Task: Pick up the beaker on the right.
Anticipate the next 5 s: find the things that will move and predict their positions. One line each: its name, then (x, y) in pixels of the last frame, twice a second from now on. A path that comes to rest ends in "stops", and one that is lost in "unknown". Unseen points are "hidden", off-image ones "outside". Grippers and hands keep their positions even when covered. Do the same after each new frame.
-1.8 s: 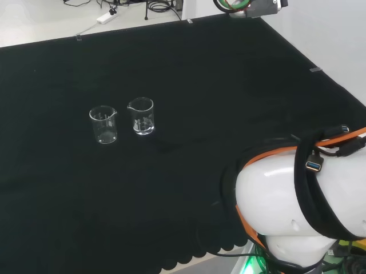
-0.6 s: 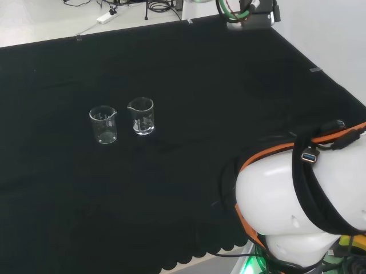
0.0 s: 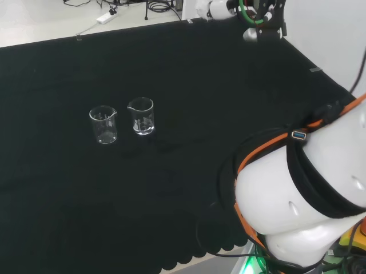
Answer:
robot's hand: outside (198, 18) (189, 42) (171, 51) (165, 78) (160, 89) (156, 96) (150, 98) (147, 100) (147, 105) (153, 101)

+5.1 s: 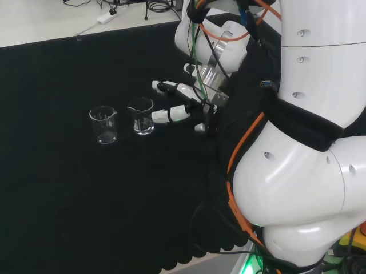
glass beaker with clear liquid: (142, 116) (142, 116) (142, 116) (142, 116) (142, 116) (141, 116) (140, 116) (138, 116) (139, 114) (139, 112) (143, 102)
robot's hand: (154, 100) (143, 107) (148, 106) (142, 107) (139, 107) (141, 105) (133, 107) (129, 108) (127, 108) (128, 111) (131, 97)

